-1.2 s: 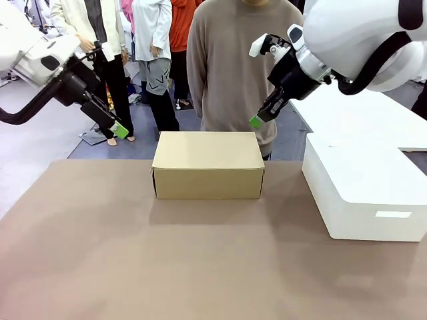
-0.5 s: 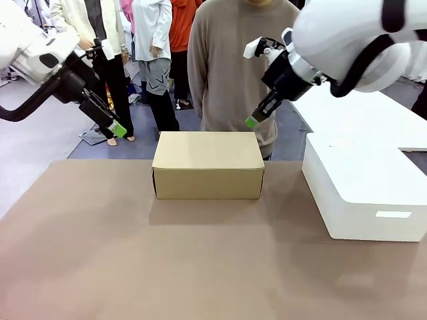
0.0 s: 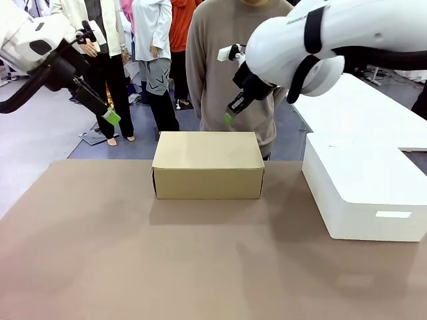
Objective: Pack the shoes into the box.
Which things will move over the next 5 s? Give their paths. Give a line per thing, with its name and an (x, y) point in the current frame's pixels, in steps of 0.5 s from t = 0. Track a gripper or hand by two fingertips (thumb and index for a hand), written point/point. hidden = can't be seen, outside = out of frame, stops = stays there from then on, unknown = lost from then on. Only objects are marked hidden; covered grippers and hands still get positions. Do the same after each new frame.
brown cardboard shoe box: (208, 165) (208, 165) (208, 165) (208, 166) (208, 166) (208, 166) (208, 166) (208, 166) (208, 166) (222, 138) (282, 97)
hand on the left: outside outside outside outside outside outside outside outside (166, 139)/(154, 158) (173, 113)/(163, 138) (245, 83)/(253, 106)
hand on the right: outside outside outside outside outside outside outside (267, 154)/(275, 162) (257, 142)/(265, 161) (258, 110)/(271, 127) outside
robot's right gripper: (226, 120)/(225, 120) (218, 127)/(218, 128) (217, 132)/(217, 132) (216, 140)/(216, 140) (215, 140)/(215, 141) (211, 128)/(211, 128) (224, 127)/(222, 128) (262, 129)/(250, 138) (285, 137)/(264, 154) stops

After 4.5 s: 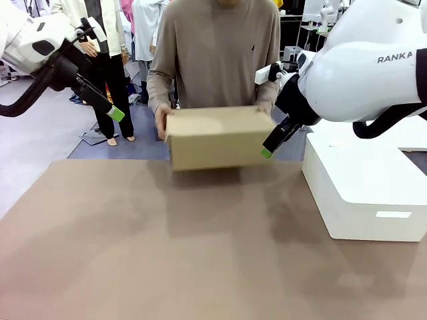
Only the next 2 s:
brown cardboard shoe box: (222, 138) (282, 97) (310, 97) (330, 106) (342, 112)
hand on the left: (173, 113)/(163, 138) (245, 83)/(253, 106) outside outside outside

